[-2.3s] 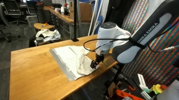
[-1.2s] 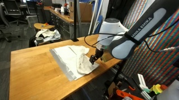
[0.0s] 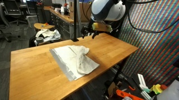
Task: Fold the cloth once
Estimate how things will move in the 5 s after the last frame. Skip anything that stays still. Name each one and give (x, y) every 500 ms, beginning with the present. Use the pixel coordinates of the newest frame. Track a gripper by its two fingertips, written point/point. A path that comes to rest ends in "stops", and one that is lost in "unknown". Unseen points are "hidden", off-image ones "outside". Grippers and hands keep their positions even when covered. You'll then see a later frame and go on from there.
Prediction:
gripper: (92, 38)/(83, 38) (92, 38)/(83, 38) (91, 39)/(82, 39) (91, 39)/(83, 40) (92, 41)/(83, 41) (92, 40)/(83, 40) (93, 40)/(85, 39) (94, 41)/(86, 40) (92, 41)/(84, 39) (91, 44)/(83, 42) (92, 47)/(84, 45)

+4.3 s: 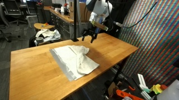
gripper: (91, 43)/(83, 41) (92, 46)/(84, 44) (92, 48)/(84, 47) (90, 48)/(83, 46) (89, 49)/(83, 47) (88, 50)/(85, 49) (87, 50)/(85, 50) (84, 47)/(83, 47) (81, 46)/(80, 45) (76, 45)/(75, 45) (69, 44)/(67, 44)

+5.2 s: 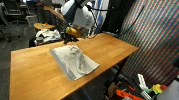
gripper: (66, 44)/(64, 44) (71, 45)/(66, 45) (78, 47)/(69, 49) (77, 49)/(68, 52) (77, 49)/(68, 52) (75, 50)/(70, 51) (74, 49)/(72, 50) (73, 48)/(71, 49) (69, 47)/(67, 48) (73, 47)/(66, 49) (74, 48)/(66, 50)

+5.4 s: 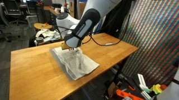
gripper: (73, 49)/(69, 49) (73, 49)/(73, 49) (73, 48)/(72, 48) (73, 47)/(67, 48) (76, 49)/(66, 52) (75, 50)/(69, 52) (74, 51)/(73, 51) (73, 50)/(72, 50) (67, 47)/(67, 47) (62, 47)/(62, 47) (58, 48)/(58, 48)

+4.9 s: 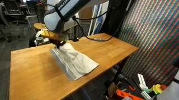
gripper: (59, 48)/(58, 48) (53, 46)/(53, 46) (53, 44)/(52, 43) (58, 48)/(51, 47) (68, 44)/(58, 44) (70, 46)/(61, 46) (72, 46)/(63, 47) (75, 46)/(66, 46) (76, 44)/(68, 44) (78, 43)/(70, 43) (80, 39)/(72, 41)

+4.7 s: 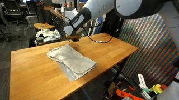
gripper: (78, 41)/(70, 41) (82, 41)/(74, 43) (82, 50)/(74, 54) (87, 61)/(78, 67) (89, 63)/(81, 69) (88, 67)/(82, 76) (83, 68)/(76, 77) (81, 70)/(73, 78) (78, 73)/(74, 77) (76, 74)/(75, 75) (77, 72)/(76, 72)

